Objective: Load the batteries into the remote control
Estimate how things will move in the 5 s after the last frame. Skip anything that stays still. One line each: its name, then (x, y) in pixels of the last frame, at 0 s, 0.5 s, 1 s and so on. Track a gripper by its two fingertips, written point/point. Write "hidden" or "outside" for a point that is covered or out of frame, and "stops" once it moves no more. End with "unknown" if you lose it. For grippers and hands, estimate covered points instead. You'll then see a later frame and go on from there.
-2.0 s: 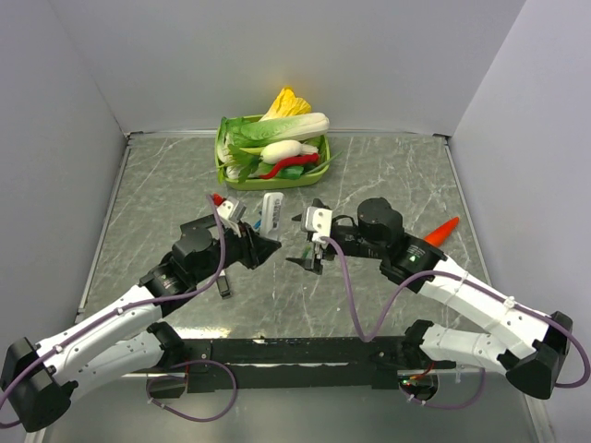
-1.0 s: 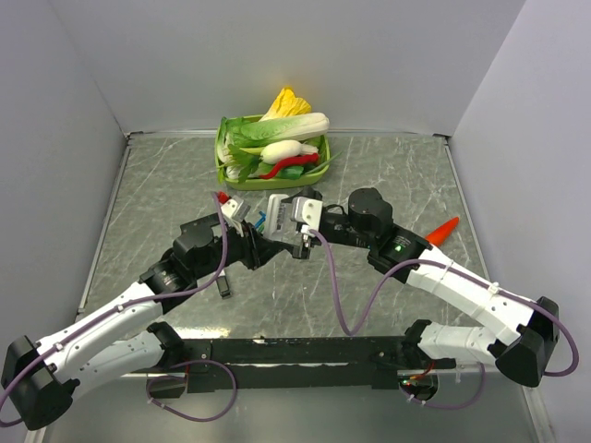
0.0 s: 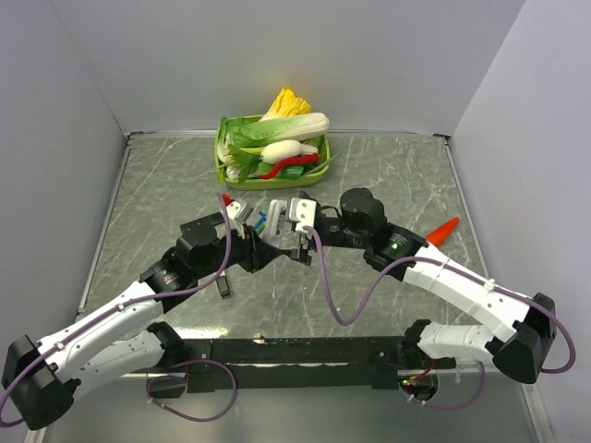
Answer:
white remote control: (275, 222) (273, 216) (273, 218) (270, 212) (268, 210) (266, 210) (265, 210) (264, 210) stops
robot's left gripper: (276, 247)/(281, 250) (275, 239)/(280, 243) (273, 241)/(278, 244) (270, 233)/(276, 237) (268, 233)/(274, 237) (266, 233)/(272, 237) (266, 233)/(272, 237) (266, 233)/(271, 237) (265, 234)/(271, 237) (263, 237)/(269, 240) (261, 231)/(267, 234)
robot's right gripper: (276, 249)/(281, 214) (286, 227)/(307, 198) (286, 238)/(296, 200) (278, 241)/(281, 202) (274, 234)/(279, 196) (272, 236)/(275, 199) (271, 230)/(276, 193) (270, 232)/(274, 196) (268, 234)/(272, 198) (267, 237)/(267, 205) (266, 260)/(266, 230)

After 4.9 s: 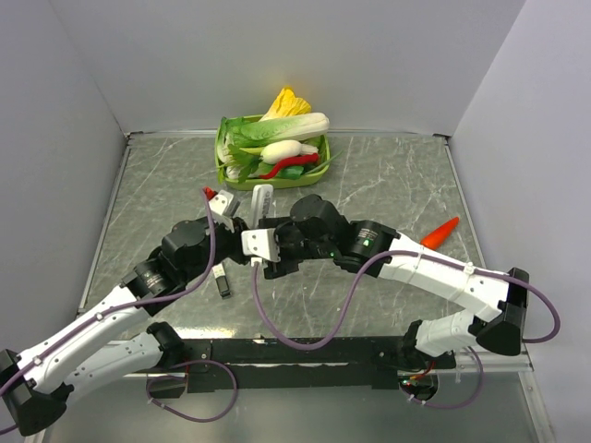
white remote control: (260, 208) (263, 209) (266, 210) (269, 211) (287, 225) (288, 240) (287, 255) stops
robot's left gripper: (261, 232)/(267, 235) (265, 238)/(271, 240) (275, 234)/(279, 236) (274, 234)/(280, 236) (260, 224)/(276, 232) (265, 213)/(278, 220) (262, 226)/(267, 259) (272, 235)/(271, 270) (279, 238)/(276, 269) (281, 248)/(279, 268) (279, 246)/(278, 267)
robot's right gripper: (265, 261)/(262, 233) (268, 222)/(291, 194) (255, 219)/(280, 206) (257, 223)/(271, 214) (282, 238)/(292, 223) (281, 252)/(286, 234) (285, 268)/(286, 248) (284, 267)/(283, 246) (283, 272)/(282, 251) (282, 273)/(281, 253) (282, 273)/(285, 240)

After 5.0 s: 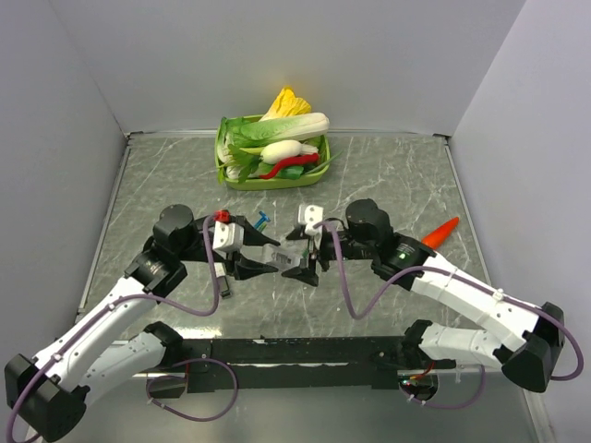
white remote control: (284, 258) (286, 280) (294, 281) (297, 285) (298, 286) (300, 288) (300, 289) (300, 289) (299, 291) (297, 289) (298, 283)
robot's left gripper: (279, 246)/(278, 267) (288, 267)/(292, 285) (294, 273)/(300, 289) (295, 275)/(301, 291) (295, 276)/(300, 292) (294, 278)/(299, 293) (293, 279)/(299, 295) (293, 279)/(298, 296) (290, 279)/(295, 295) (289, 277)/(294, 293) (290, 272)/(295, 288)
robot's right gripper: (282, 272)/(285, 240) (296, 255)/(319, 244) (300, 268)/(324, 264) (297, 275)/(321, 273) (295, 278)/(318, 276) (295, 282)/(318, 279) (293, 283)/(316, 279) (291, 283)/(315, 279) (291, 284)/(316, 278) (292, 281)/(319, 275) (319, 289)/(347, 283)

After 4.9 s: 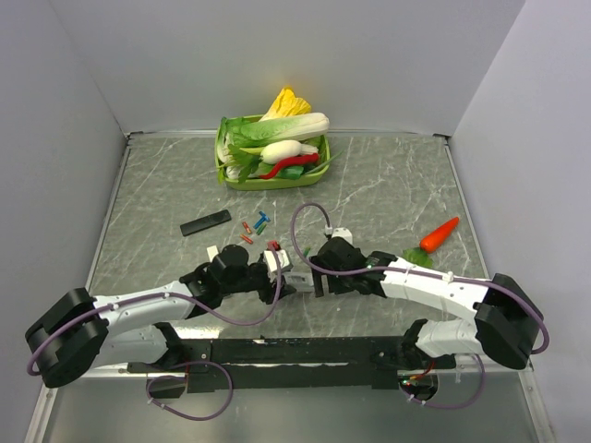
robot's left gripper: (289, 273)/(295, 289) (291, 273)/(296, 290) (290, 277)/(294, 294) (289, 279)/(293, 295) (289, 278)/(294, 294) (289, 278)/(294, 295) (289, 280)/(293, 296) (289, 280)/(293, 297) (284, 284)/(288, 300) (283, 280)/(288, 296) (283, 275)/(288, 291)
robot's right gripper: (317, 288)/(345, 282) (299, 278)/(324, 272) (289, 285)/(312, 278) (288, 286)/(311, 280) (294, 280)/(318, 276) (290, 283)/(313, 279) (289, 283)/(311, 279) (288, 284)/(310, 279) (285, 288)/(309, 281) (288, 283)/(314, 277) (331, 294)/(358, 286)

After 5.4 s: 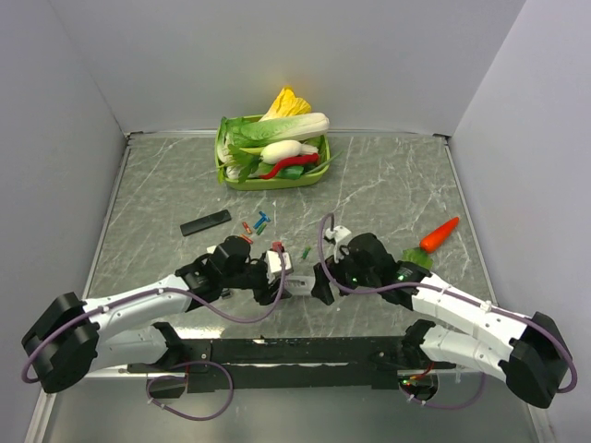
white remote control: (296, 285) (296, 286) (296, 282) (310, 257) (342, 223) (369, 212) stops
robot's left gripper: (287, 277)/(291, 294) (294, 277)/(294, 295) (285, 265)/(288, 291) (260, 235)/(276, 247) (237, 230)/(259, 226) (201, 236)/(228, 225) (190, 236)/(220, 227) (202, 218)/(232, 216) (201, 211)/(225, 219) (205, 216)/(222, 224) (201, 218)/(210, 221)
robot's right gripper: (312, 292)/(332, 276) (303, 307)/(307, 280) (299, 299)/(302, 281) (288, 272)/(298, 258) (332, 235)/(348, 235) (359, 218)/(375, 220) (359, 213)/(386, 218) (345, 211)/(374, 211) (340, 235)/(366, 229) (338, 239)/(363, 232) (335, 241)/(359, 233)

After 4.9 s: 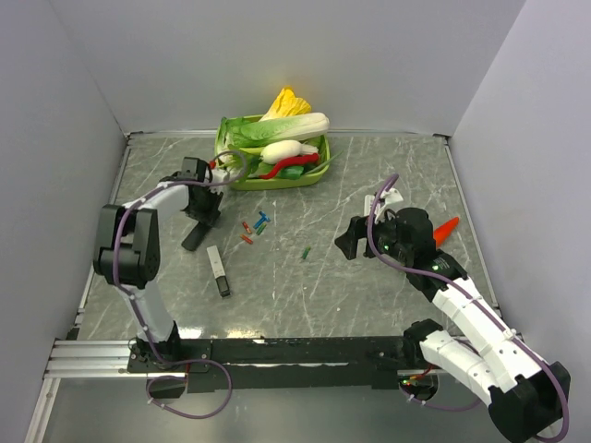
black remote control: (199, 231) (222, 189) (273, 214) (278, 219) (282, 221) (285, 222) (280, 222) (276, 224) (275, 226) (260, 213) (234, 191)
robot's left gripper: (204, 220)/(211, 224) (222, 177)/(230, 180) (273, 197)/(274, 204) (279, 207)/(277, 216) (275, 201)/(280, 219) (272, 206)/(291, 210) (278, 209)/(280, 209) (270, 211)/(272, 210) (270, 213)/(272, 212) (262, 209)/(264, 208) (218, 177)/(220, 175)
robot's right gripper: (336, 240)/(361, 232) (311, 247)/(325, 228) (281, 258)/(288, 233) (273, 256)/(274, 234) (278, 253)/(281, 241) (287, 249)/(294, 237) (288, 249)/(296, 238) (284, 248)/(296, 229) (280, 248)/(290, 232) (280, 244)/(287, 232) (302, 269)/(309, 259)

